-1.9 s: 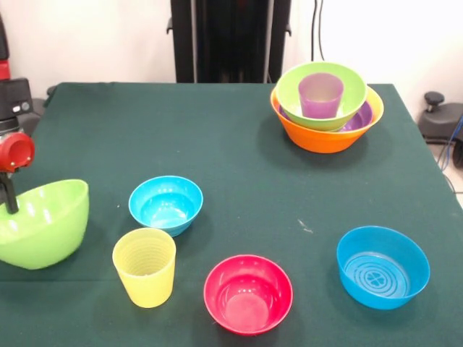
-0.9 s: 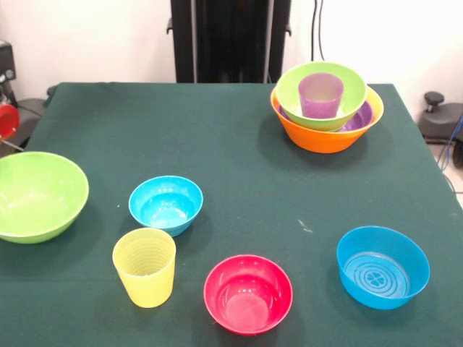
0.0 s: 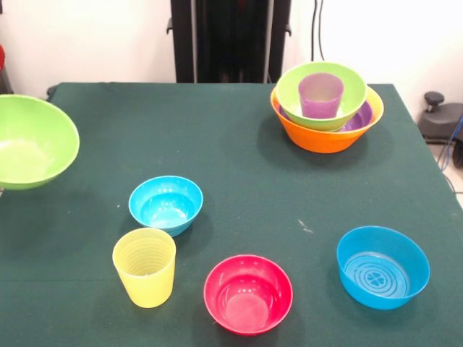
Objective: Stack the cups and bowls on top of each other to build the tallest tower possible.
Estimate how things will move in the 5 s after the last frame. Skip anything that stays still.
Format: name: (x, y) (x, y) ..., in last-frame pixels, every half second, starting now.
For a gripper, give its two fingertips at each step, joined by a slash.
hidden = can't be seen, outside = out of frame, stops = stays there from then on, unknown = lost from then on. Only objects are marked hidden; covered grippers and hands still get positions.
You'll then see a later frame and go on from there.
large green bowl: (20, 142) (33, 121) (54, 98) (104, 73) (140, 64) (157, 49) (179, 38) (217, 37) (242, 35) (262, 39) (285, 46)
gripper: outside outside (10, 72)/(10, 72) (62, 52)/(62, 52) (107, 42)/(107, 42) (119, 20)/(119, 20) (140, 6)/(140, 6) (184, 4)/(184, 4) (210, 1)/(210, 1) (229, 4)/(229, 4) (251, 12)/(251, 12)

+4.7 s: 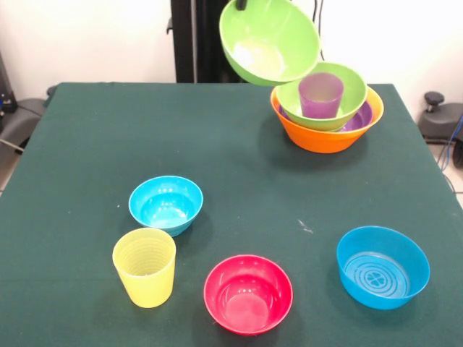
large green bowl: (270, 40) (296, 49) (316, 62) (321, 76) (318, 80) (330, 72) (343, 64) (337, 56) (300, 163) (305, 182) (307, 189)
gripper: (239, 8)/(239, 8) (264, 15)/(264, 15) (286, 28)/(286, 28) (292, 43)/(292, 43) (287, 44)/(287, 44) (301, 35)/(301, 35) (312, 27)/(312, 27) (308, 18)/(308, 18) (305, 13)/(290, 0) (289, 9)/outside (239, 19)/(232, 6)

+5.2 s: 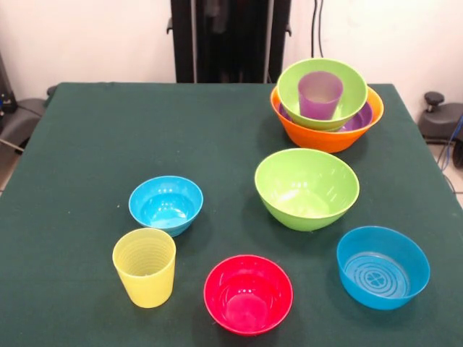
gripper: (213, 30)/(208, 18) (165, 70)/(162, 55) (167, 111)/(161, 94) (191, 137)/(181, 120) (247, 184)/(230, 168) (291, 205)/(270, 189) (312, 202)/(289, 186) (319, 198)/(295, 182) (321, 182)/(297, 167) (303, 164)/(280, 149) (272, 159)/(251, 145)

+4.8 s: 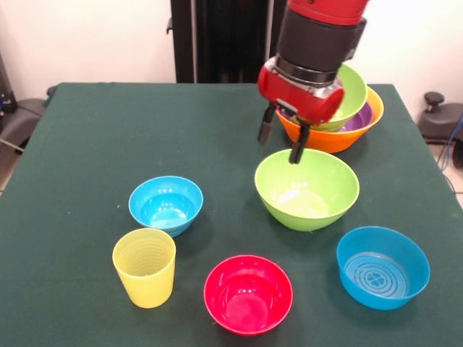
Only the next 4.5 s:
gripper: (291, 161)/(268, 146) (264, 158)/(244, 144) (258, 145)/(239, 131) (263, 137)/(243, 124) (269, 138)/(249, 126) (282, 142)/(261, 130) (291, 142)/(270, 131) (291, 148)/(270, 136) (288, 159)/(267, 147) (290, 168)/(269, 157)

